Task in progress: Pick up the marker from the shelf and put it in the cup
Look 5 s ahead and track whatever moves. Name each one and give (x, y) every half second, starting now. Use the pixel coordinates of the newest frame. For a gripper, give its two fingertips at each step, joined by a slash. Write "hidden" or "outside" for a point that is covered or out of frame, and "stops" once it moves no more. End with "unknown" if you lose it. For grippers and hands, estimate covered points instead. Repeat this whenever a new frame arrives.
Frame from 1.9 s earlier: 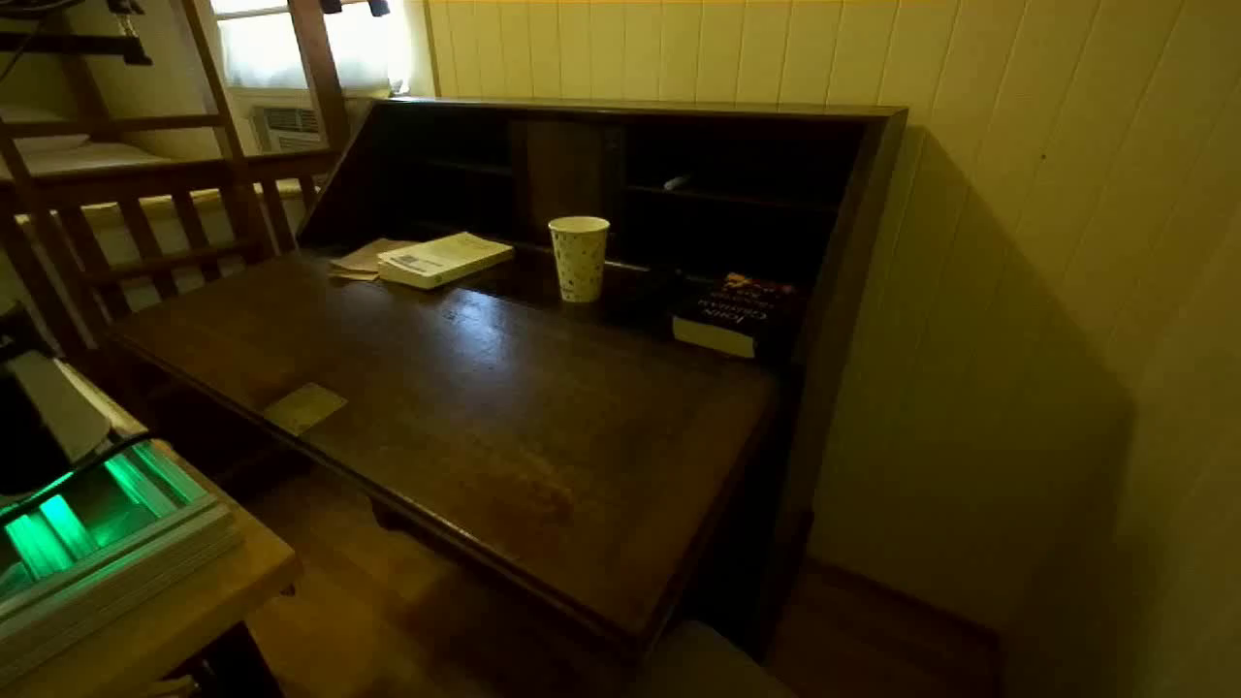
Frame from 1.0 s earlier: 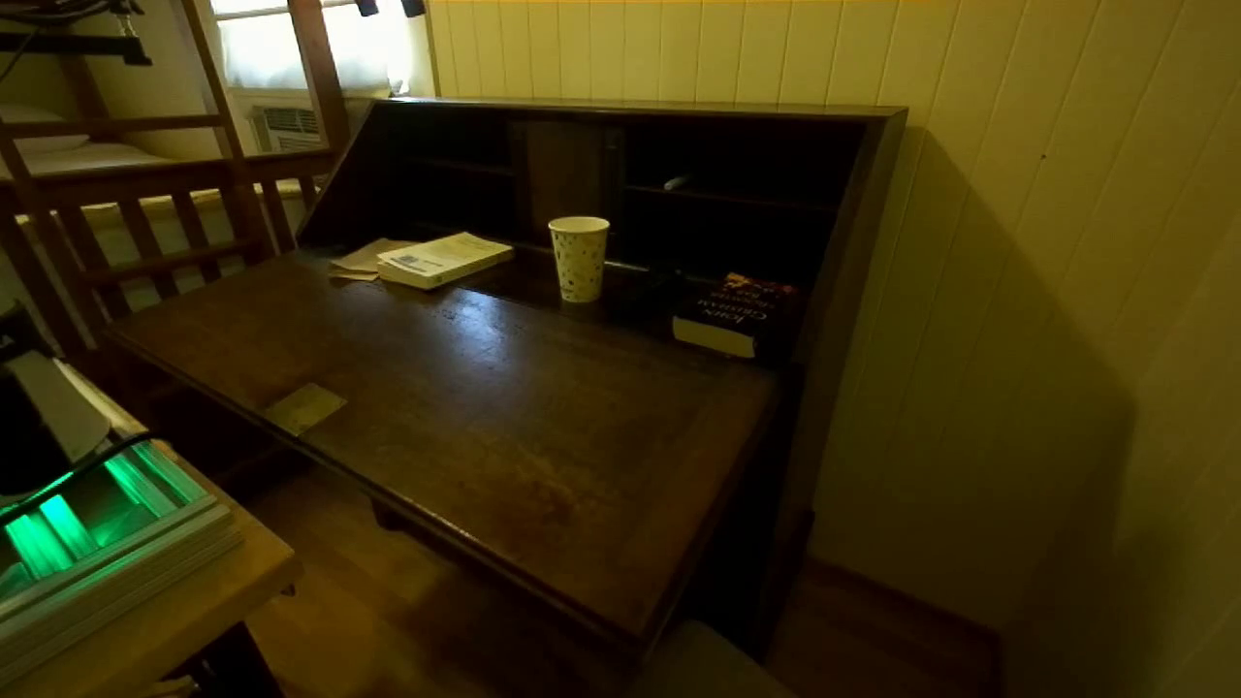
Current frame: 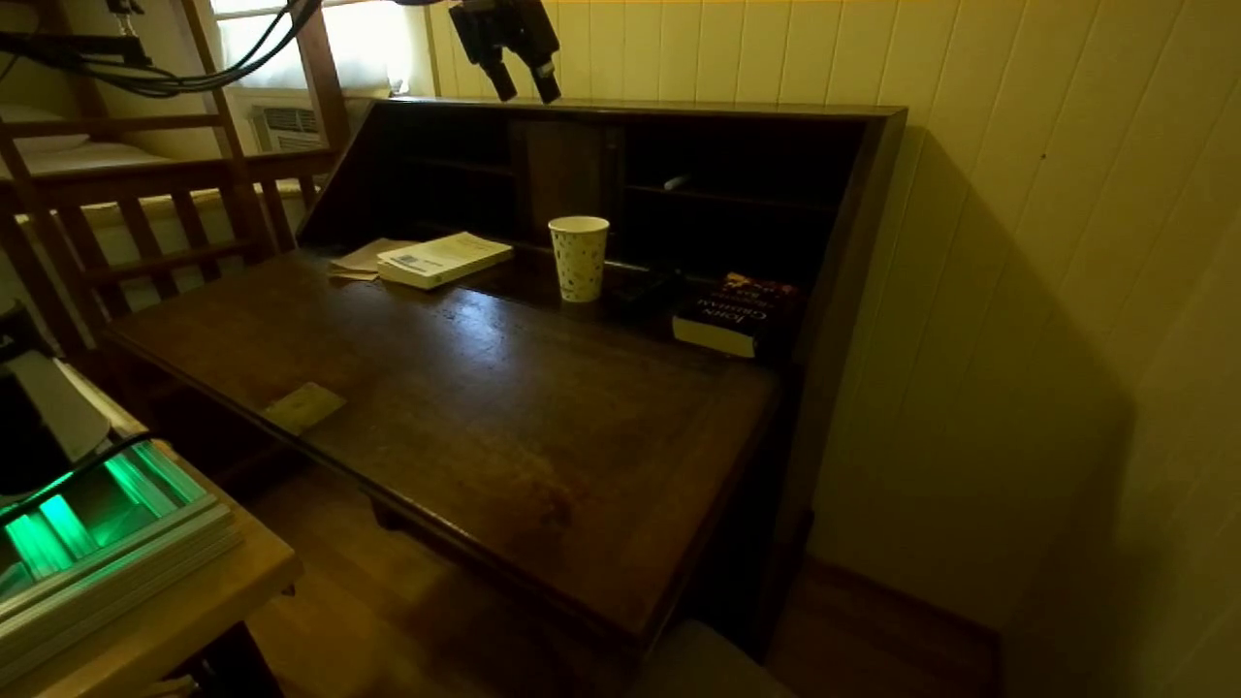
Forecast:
gripper: (551, 97)/(512, 96) (555, 98)/(516, 97) (579, 140)/(545, 129) (627, 151)/(591, 136) (666, 154)/(626, 144) (666, 156)/(627, 145) (657, 157)/(619, 145) (659, 165)/(621, 149) (673, 166)/(633, 150) (679, 175)/(637, 161) (680, 180)/(636, 167)

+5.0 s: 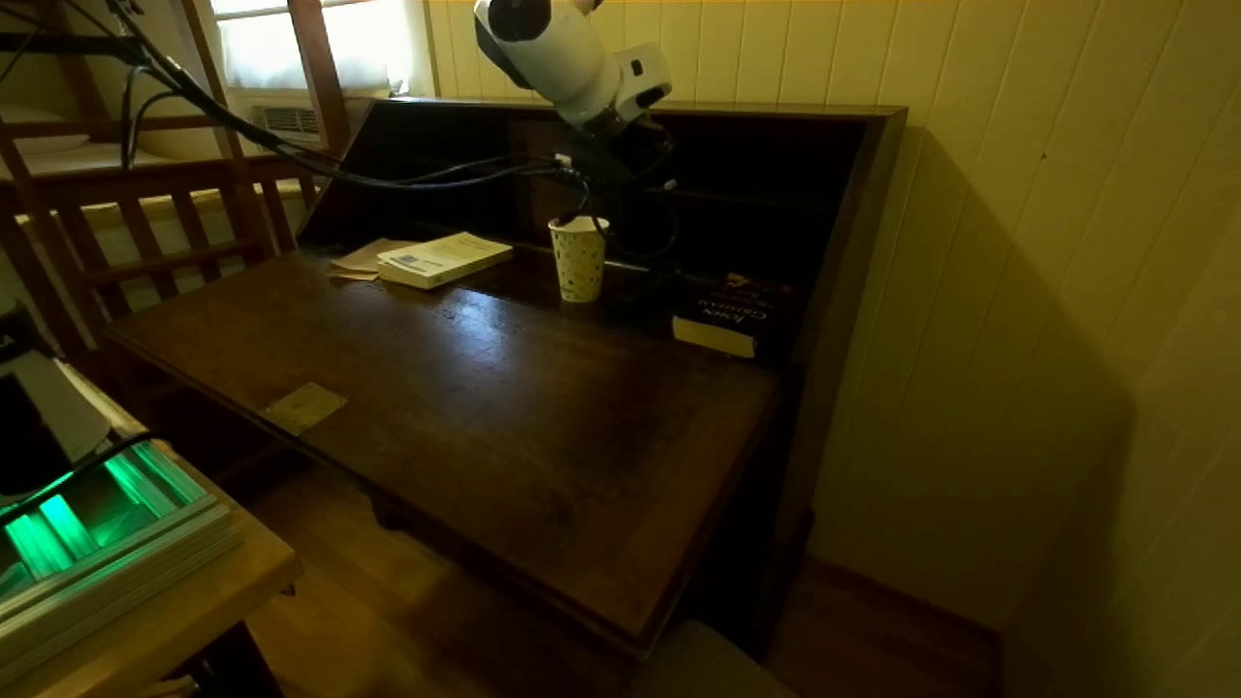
gripper: (680, 180)/(636, 167) (680, 189)/(636, 176) (687, 186)/(643, 173) (688, 187)/(644, 174) (689, 186)/(645, 173) (687, 185)/(643, 173) (683, 185)/(651, 177) stops

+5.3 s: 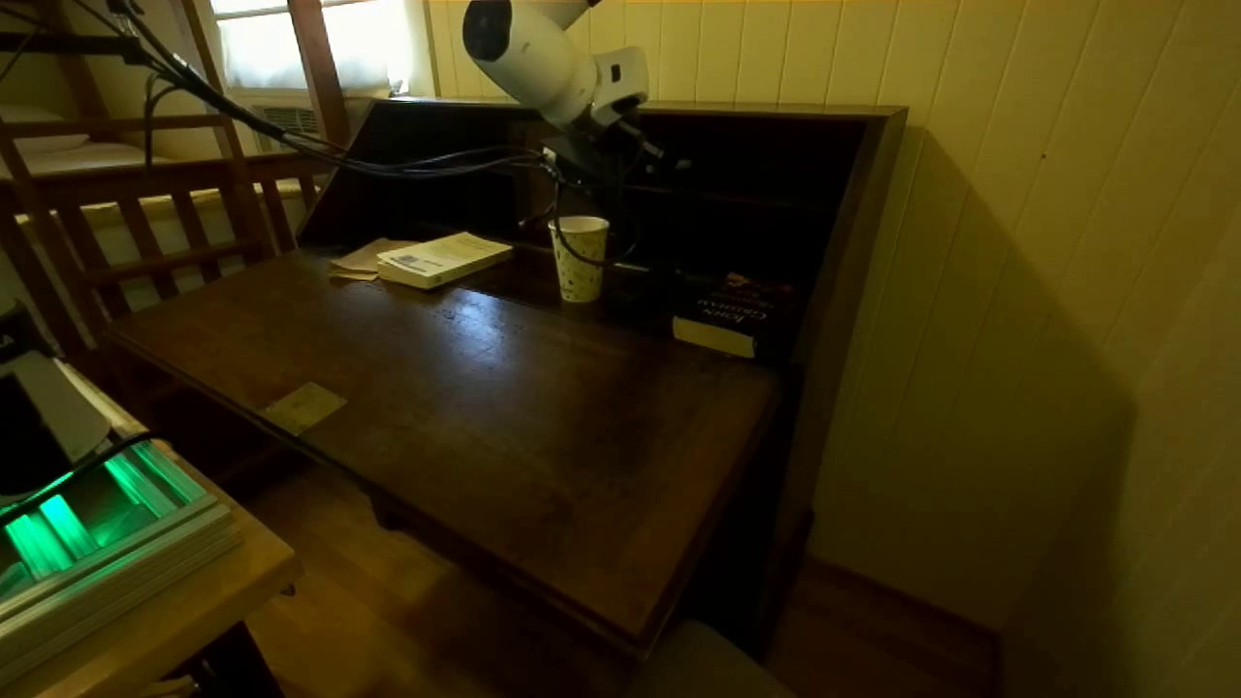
gray marker: (671, 167) (661, 171) (644, 171) (624, 170) (608, 165) (606, 149) (601, 135) (582, 132) (560, 143) (556, 162) (558, 181)
gripper: (667, 170)/(656, 164) (655, 178)/(646, 171) (645, 165)/(638, 158) (613, 173)/(605, 167) (608, 167)/(599, 161) (607, 157)/(596, 150) (603, 137)/(592, 129) (587, 134)/(575, 126) (558, 141)/(546, 133) (565, 159)/(553, 151) (560, 174)/(548, 166)

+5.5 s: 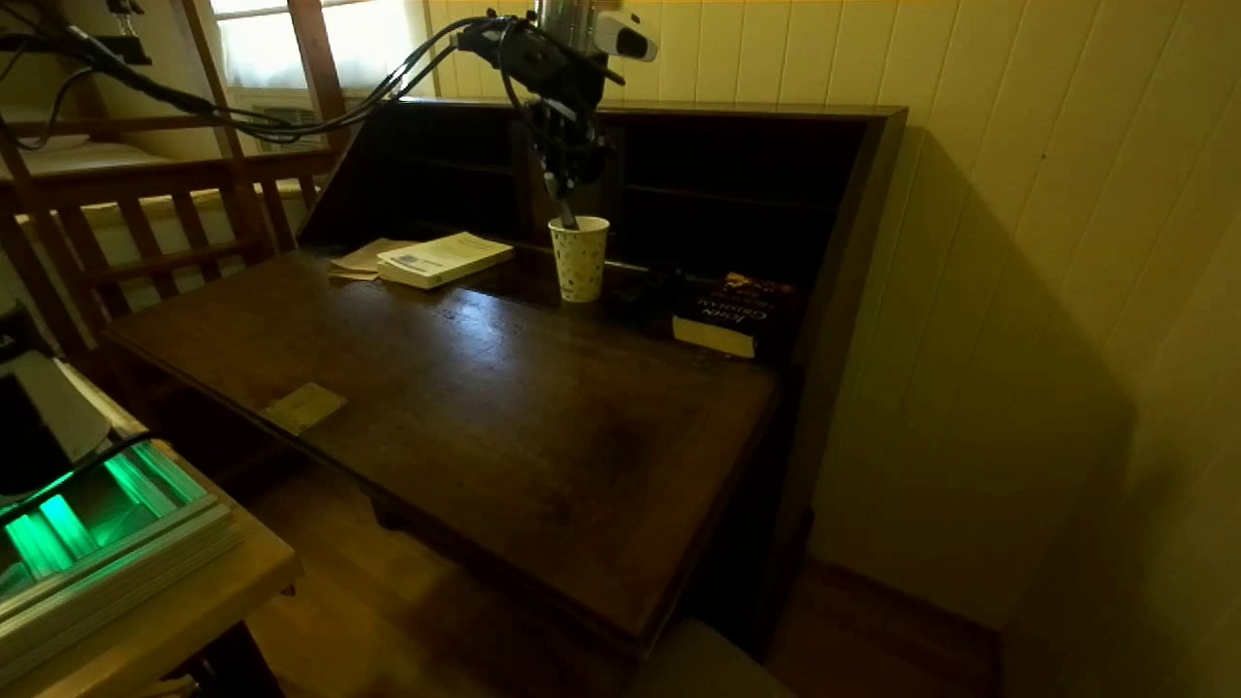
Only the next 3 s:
gray marker: (560, 202) (564, 223) (571, 235) (581, 248) stops
gripper: (563, 198)/(552, 189) (568, 217)/(557, 210) (576, 224)/(564, 216) (589, 226)/(562, 208) (605, 208)/(564, 184) (618, 171)/(572, 154) (603, 160)/(553, 146)

